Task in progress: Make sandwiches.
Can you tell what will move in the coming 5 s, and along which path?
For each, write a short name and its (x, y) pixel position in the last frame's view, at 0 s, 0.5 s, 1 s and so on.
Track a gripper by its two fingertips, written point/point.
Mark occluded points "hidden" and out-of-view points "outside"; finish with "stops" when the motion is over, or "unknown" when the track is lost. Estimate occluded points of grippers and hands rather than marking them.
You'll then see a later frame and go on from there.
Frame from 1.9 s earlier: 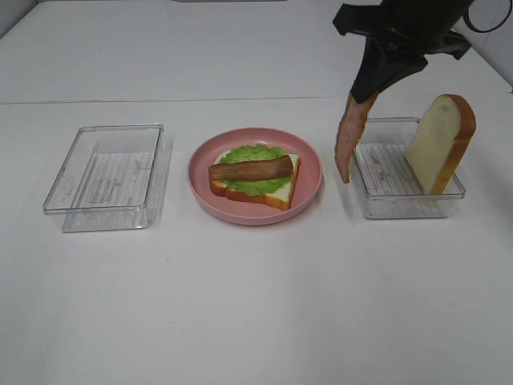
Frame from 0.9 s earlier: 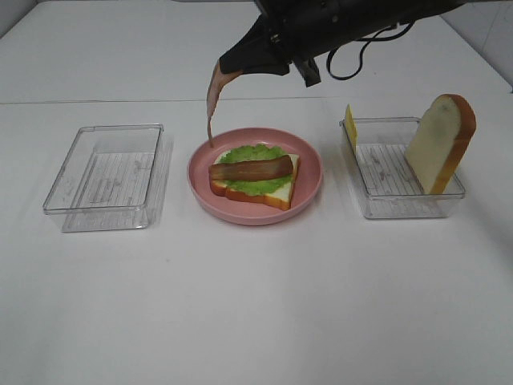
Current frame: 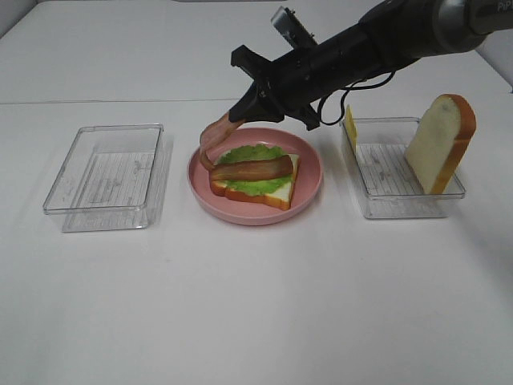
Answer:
bacon strip: (214, 137) (241, 151) (265, 163) stops
black robot gripper: (230, 118)/(234, 121) (250, 126)/(264, 130) (266, 133)/(293, 139) (277, 114)/(320, 119) (308, 90)/(354, 87) (327, 107)/(371, 96) (331, 124)/(372, 112) (336, 122)/(372, 114) (337, 123)/(369, 118) (342, 128)/(360, 124) (350, 120)/(354, 118)

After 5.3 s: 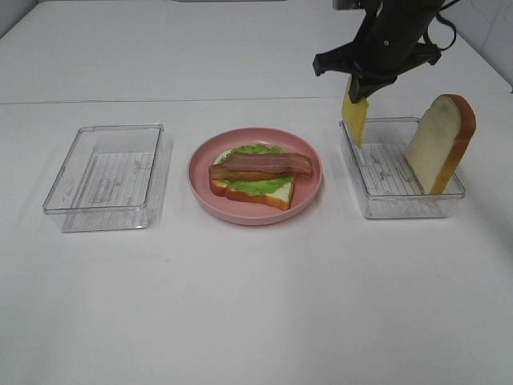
yellow cheese slice: (354, 111) (305, 108) (261, 118) (238, 143) (243, 156) (220, 180) stops
black robot gripper: (353, 102)/(358, 100) (303, 96)/(308, 97) (260, 105)/(265, 106) (236, 131)/(241, 131) (248, 137)/(261, 137) (247, 134)/(283, 135) (262, 110)/(307, 108) (354, 73)/(405, 74) (427, 79)/(484, 78) (430, 103)/(486, 101) (434, 115)/(474, 109)

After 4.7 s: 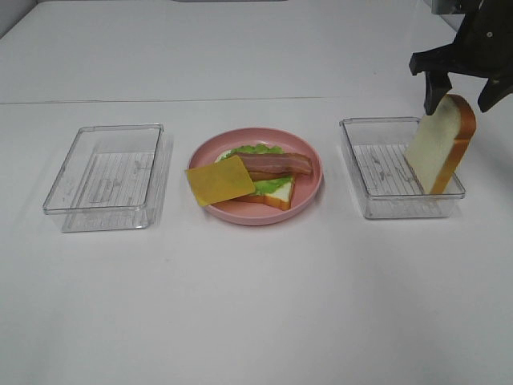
white bread slice: (440, 144) (439, 141) (401, 105) (327, 89) (257, 108) (241, 131) (245, 146) (248, 154) (252, 160) stops
black robot gripper: (429, 115)/(483, 111) (437, 115)/(470, 108) (409, 79)/(430, 75) (345, 66)/(363, 70) (278, 87)/(296, 97) (263, 111)/(280, 124) (265, 128)/(282, 141) (277, 135)/(305, 152) (291, 141)/(332, 161) (357, 127)/(410, 130) (410, 129)/(471, 124)

